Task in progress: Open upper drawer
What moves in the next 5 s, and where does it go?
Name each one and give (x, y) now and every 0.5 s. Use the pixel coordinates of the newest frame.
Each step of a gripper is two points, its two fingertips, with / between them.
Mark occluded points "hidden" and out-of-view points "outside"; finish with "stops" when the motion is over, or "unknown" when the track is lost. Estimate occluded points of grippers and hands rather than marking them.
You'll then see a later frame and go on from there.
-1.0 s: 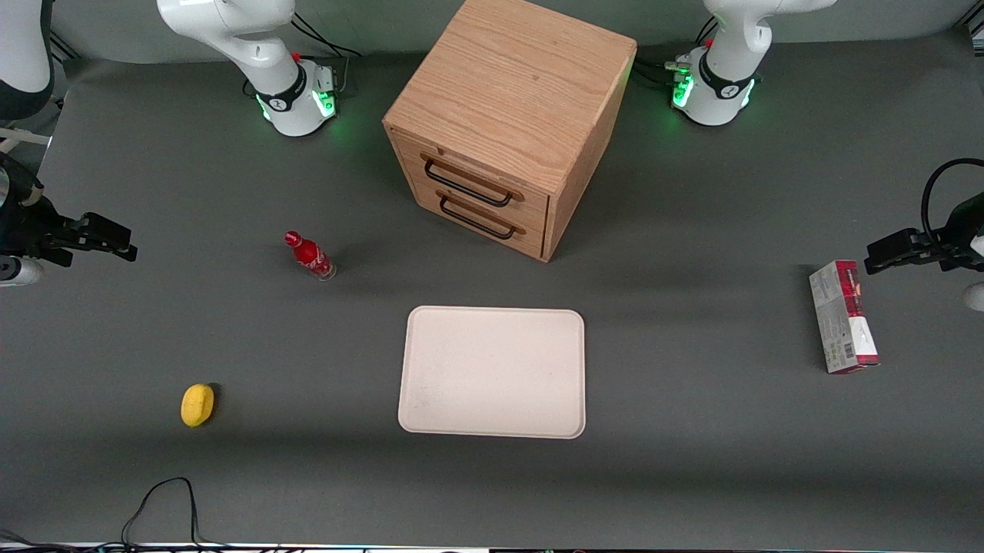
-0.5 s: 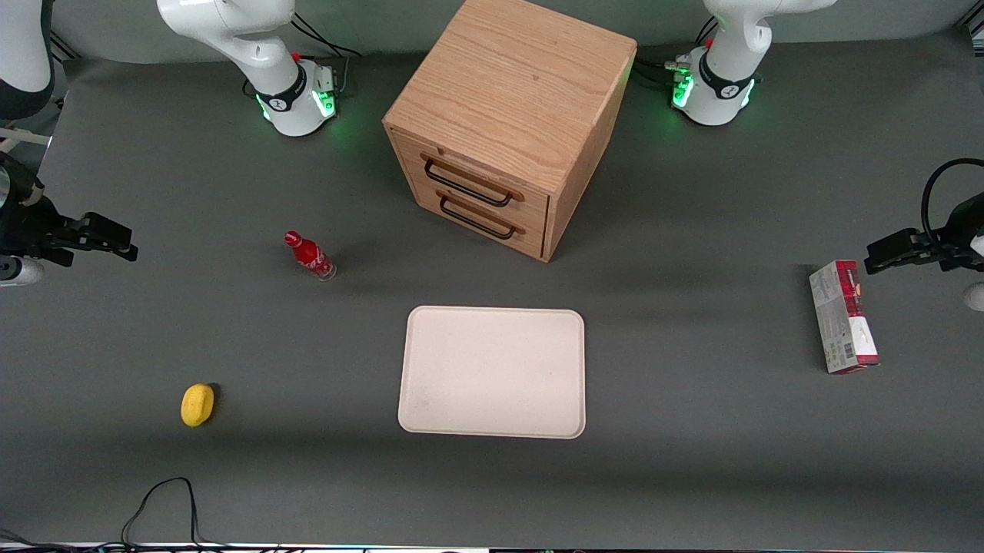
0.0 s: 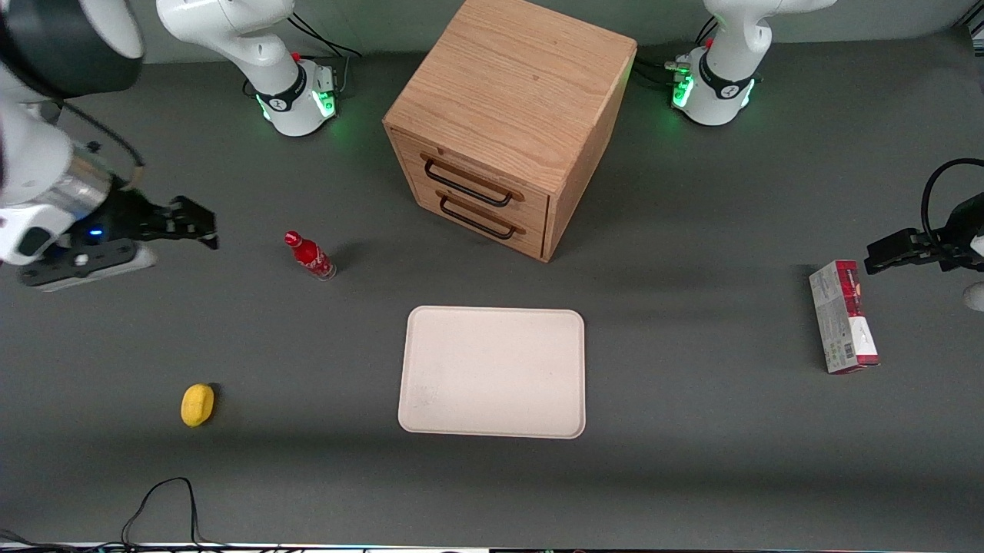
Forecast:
wooden upper drawer with black handle: (501, 126) (501, 126) (501, 126) (501, 126) (501, 126) (501, 126) (501, 126) (501, 126) (496, 135) (490, 146) (483, 158)
gripper: (154, 261)/(213, 245) (289, 235)/(342, 205) (383, 207)/(425, 172) (420, 185)/(456, 145) (424, 186)/(455, 143) (427, 201)/(457, 159) (431, 214)/(460, 174) (434, 221)/(462, 182) (435, 228)/(463, 190) (431, 237)/(460, 199) (417, 267)/(447, 229)

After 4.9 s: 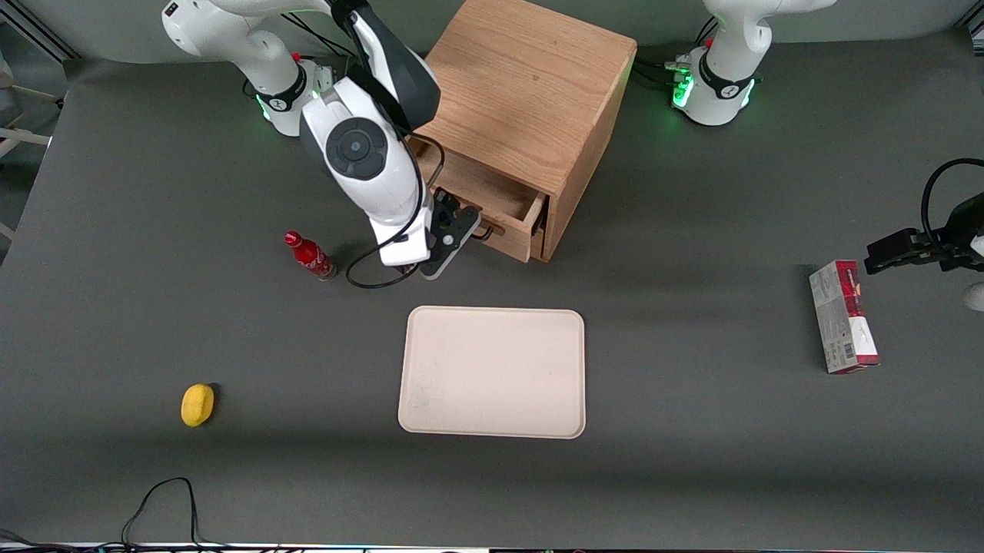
wooden upper drawer with black handle: (484, 155) (473, 176) (461, 196) (450, 217) (444, 227) (440, 236) stops
gripper: (419, 263)/(449, 225) (404, 288)/(435, 250) (380, 314)/(413, 276) (371, 330)/(404, 292) (362, 341)/(396, 304) (353, 350)/(388, 313) (343, 349)/(381, 311) (285, 326)/(334, 291) (179, 288)/(237, 273) (102, 285)/(156, 281) (84, 261)/(140, 258)

